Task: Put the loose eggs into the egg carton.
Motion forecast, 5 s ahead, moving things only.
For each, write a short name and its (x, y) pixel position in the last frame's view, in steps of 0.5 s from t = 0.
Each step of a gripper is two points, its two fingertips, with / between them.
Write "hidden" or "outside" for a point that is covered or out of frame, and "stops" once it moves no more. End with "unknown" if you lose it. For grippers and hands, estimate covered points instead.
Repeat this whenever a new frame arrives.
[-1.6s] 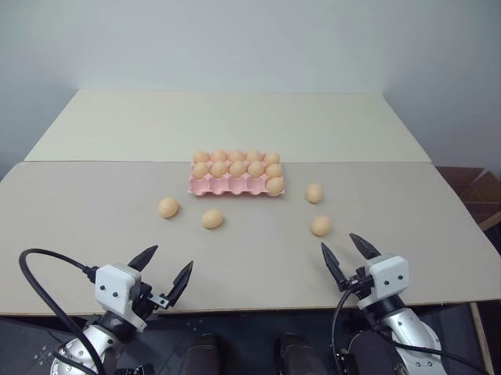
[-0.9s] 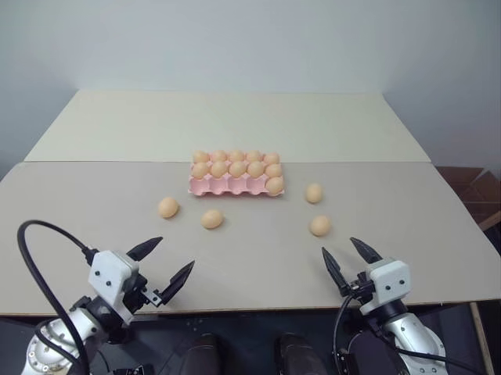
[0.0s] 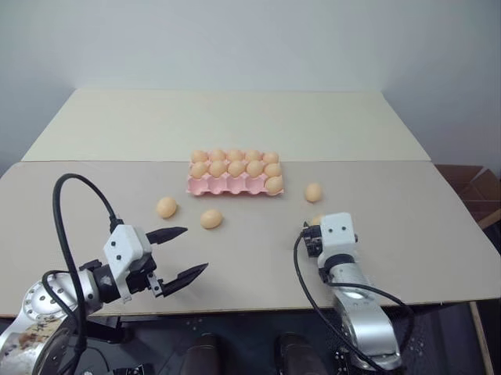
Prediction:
brown egg: (319, 225) hidden hidden (279, 199) (267, 193) (255, 186) (249, 183) stops
left gripper: (188, 229)/(208, 263) (188, 228)/(209, 263) (184, 228)/(206, 262) (157, 224)/(184, 253) (159, 217)/(185, 246) (160, 210)/(187, 239) (161, 207)/(189, 236) (163, 215)/(192, 241) (180, 217)/(204, 245) (199, 216)/(217, 248) (209, 208)/(225, 242)
right gripper: (305, 223)/(336, 218) (308, 224)/(332, 221) (307, 223)/(326, 220) (270, 203)/(290, 196) (258, 196)/(277, 189) (245, 189)/(265, 182) (238, 184)/(266, 174) (259, 193)/(289, 185) (286, 227)/(318, 218) (292, 214)/(325, 207) (292, 194)/(325, 190)

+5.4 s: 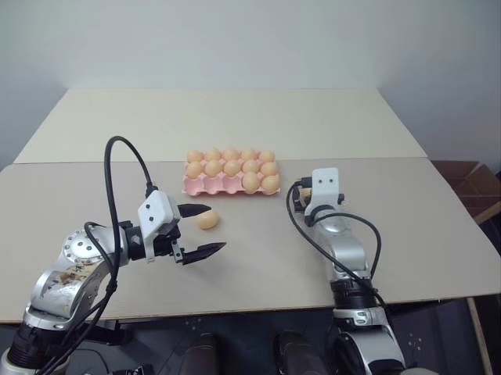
brown egg: (309, 191) (280, 187) (244, 182) (226, 177) hidden (229, 182) (232, 182) stops
left gripper: (211, 208)/(226, 243) (189, 211)/(207, 244) (162, 215)/(183, 246) (154, 209)/(178, 239) (157, 207)/(181, 237) (155, 209)/(181, 237) (146, 216)/(179, 234) (156, 222)/(187, 242) (173, 219)/(200, 243) (185, 211)/(209, 235) (201, 211)/(219, 231)
right gripper: (297, 191)/(323, 188) (271, 189)/(291, 183) (237, 187)/(254, 177) (220, 184)/(236, 172) (217, 186)/(238, 175) (223, 185)/(252, 172) (275, 211)/(303, 196) (292, 256)/(317, 237) (293, 272)/(316, 249) (290, 270)/(314, 246) (286, 262)/(310, 239)

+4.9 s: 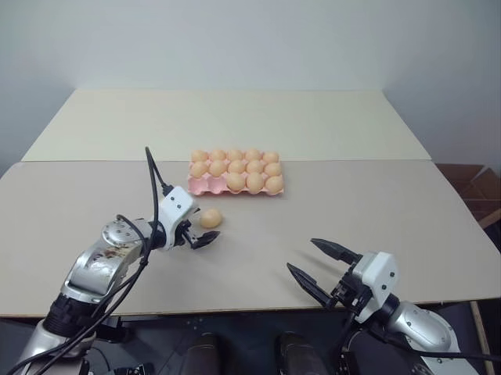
brown egg: (211, 218) (219, 219) (242, 230) (242, 227) (240, 231) (249, 235) (253, 236) (254, 238) (245, 226) (236, 213) (222, 191)
left gripper: (200, 209)/(220, 232) (208, 219)/(217, 229) (199, 208)/(203, 211) (197, 217)/(212, 239) (208, 215)/(227, 241) (217, 221)/(235, 246) (223, 224)/(242, 251) (232, 228)/(250, 253) (228, 218)/(245, 237) (224, 207)/(239, 221) (214, 188)/(227, 197)
right gripper: (287, 263)/(311, 240) (285, 258)/(309, 234) (284, 256)/(309, 231) (287, 263)/(310, 237) (287, 269)/(307, 240) (290, 273)/(308, 242) (293, 279)/(309, 247) (295, 283)/(311, 249) (294, 282)/(310, 249) (293, 281)/(310, 249) (288, 271)/(305, 237)

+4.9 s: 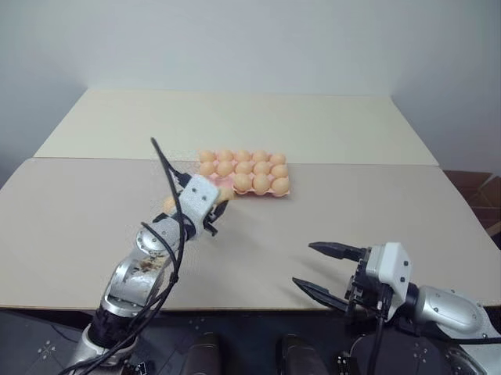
brown egg: (223, 195) (216, 179) (218, 178) (219, 182) stops
brown egg: (174, 205) hidden hidden hidden (170, 206) (169, 207) (170, 207) (169, 207) (168, 207) (168, 207) (165, 200)
left gripper: (215, 191)/(229, 200) (207, 177)/(222, 184) (207, 172)/(227, 181) (188, 175)/(216, 184) (160, 191)/(193, 199) (144, 203)/(181, 211) (138, 217)/(177, 223) (138, 214)/(176, 218) (142, 202)/(177, 207) (150, 201)/(177, 209) (154, 197)/(171, 204)
right gripper: (292, 278)/(308, 245) (273, 245)/(291, 209) (264, 234)/(282, 198) (265, 239)/(283, 203) (267, 251)/(282, 213) (269, 260)/(282, 221) (274, 258)/(289, 222) (273, 249)/(291, 216) (266, 242)/(284, 208) (261, 235)/(279, 202) (261, 232)/(280, 199)

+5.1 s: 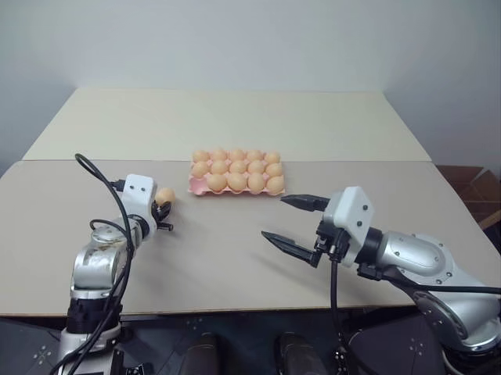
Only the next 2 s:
brown egg: (164, 198) (191, 179) (198, 177) (197, 182) (198, 184)
left gripper: (154, 196)/(170, 202) (181, 180)/(197, 186) (188, 178)/(203, 184) (182, 181)/(203, 188) (176, 179)/(204, 186)

